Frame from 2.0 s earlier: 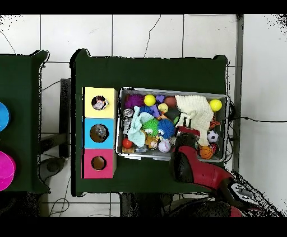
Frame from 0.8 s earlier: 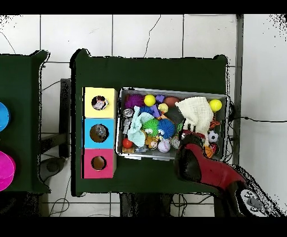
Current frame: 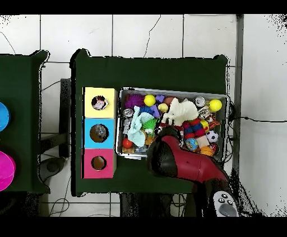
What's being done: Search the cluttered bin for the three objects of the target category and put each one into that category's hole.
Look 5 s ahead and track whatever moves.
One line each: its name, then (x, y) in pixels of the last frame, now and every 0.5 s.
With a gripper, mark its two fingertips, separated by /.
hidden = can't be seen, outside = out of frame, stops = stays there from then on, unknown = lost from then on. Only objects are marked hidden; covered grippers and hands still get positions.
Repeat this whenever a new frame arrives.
cream knitted cloth: (180, 113) (164, 117) (165, 118) (173, 119) (182, 122) (192, 127) (191, 127) stops
green spiky ball: hidden hidden hidden hidden (183, 132) (195, 133) (190, 131) (186, 130) hidden hidden (185, 128)
gripper: (174, 119)/(174, 119) (159, 120)/(159, 120) (158, 125)/(158, 125) (176, 128)/(176, 128) (196, 133)/(196, 133) (208, 131)/(209, 131) (203, 126)/(212, 128) (194, 117)/(203, 118) (185, 106)/(195, 107) (179, 109)/(189, 111) (165, 114)/(175, 116)

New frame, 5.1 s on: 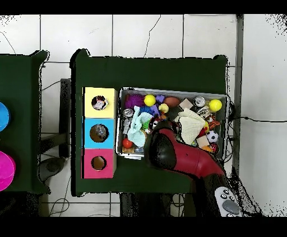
cream knitted cloth: (191, 125) (191, 126) (191, 127) (191, 127) (191, 127) (192, 127) (187, 128) (185, 129) stops
green spiky ball with eyes: (152, 127) (152, 127) (154, 126) (158, 123) (156, 125) stops
orange toy brick: (162, 118) (163, 118) (165, 117) (169, 116) stops
yellow plush duck: (163, 109) (163, 109) (165, 109) (170, 109) (171, 111) stops
gripper: (162, 114)/(171, 116) (153, 120)/(162, 122) (156, 128)/(163, 129) (170, 111)/(178, 113) (183, 115)/(191, 117) (183, 122)/(191, 125) (171, 128)/(179, 131) (161, 134)/(169, 137) (145, 134)/(153, 137) (136, 130)/(144, 133) (126, 133)/(134, 136)

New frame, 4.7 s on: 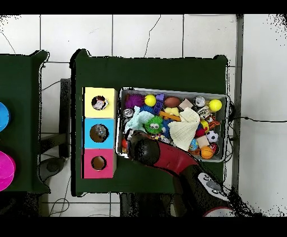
light blue cloth: (138, 123) (139, 122) (140, 122) (139, 121) (142, 117) (147, 113) (167, 104) (181, 102) (184, 114) (180, 132) (169, 129)
gripper: (133, 131)/(141, 133) (125, 135)/(133, 137) (127, 134)/(134, 135) (131, 132)/(131, 132) (142, 125)/(142, 125) (156, 118)/(156, 118) (175, 105)/(175, 105) (186, 101)/(186, 101) (192, 118)/(192, 118) (182, 148)/(182, 148) (167, 142)/(167, 142)

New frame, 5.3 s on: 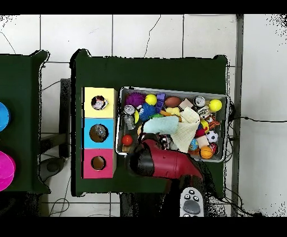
light blue cloth: (161, 125) (144, 111) (138, 113) (137, 115) stops
gripper: (158, 132)/(158, 132) (147, 115)/(147, 115) (132, 121)/(135, 121) (125, 123)/(133, 123) (127, 123)/(136, 122) (135, 119)/(144, 118) (148, 131)/(157, 132) (152, 152)/(160, 154) (165, 150)/(172, 153) (179, 147)/(187, 150) (190, 151)/(197, 155)

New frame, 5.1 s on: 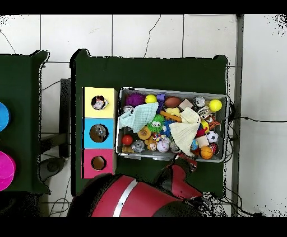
cream knitted cloth: (186, 130) (187, 127) (187, 127) (187, 128) (187, 128) (187, 129) (187, 129) (188, 129) (189, 128) (190, 124) (202, 121)
globe ball: (193, 144) (201, 132) (207, 130) stops
gripper: (191, 150)/(199, 154) (196, 134)/(204, 137) (204, 120)/(212, 124) (205, 111)/(214, 115) (193, 121)/(201, 125) (166, 131)/(174, 135) (176, 128)/(184, 132) (179, 134)/(186, 137) (179, 129)/(185, 132) (183, 123)/(183, 123) (202, 120)/(202, 121)

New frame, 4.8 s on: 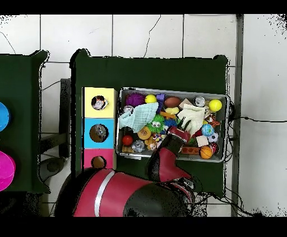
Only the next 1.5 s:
cream knitted cloth: (191, 120) (217, 122) (225, 127) (228, 129)
gripper: (196, 119)/(196, 119) (219, 128)/(220, 129) (228, 134)/(228, 134) (213, 148)/(213, 148)

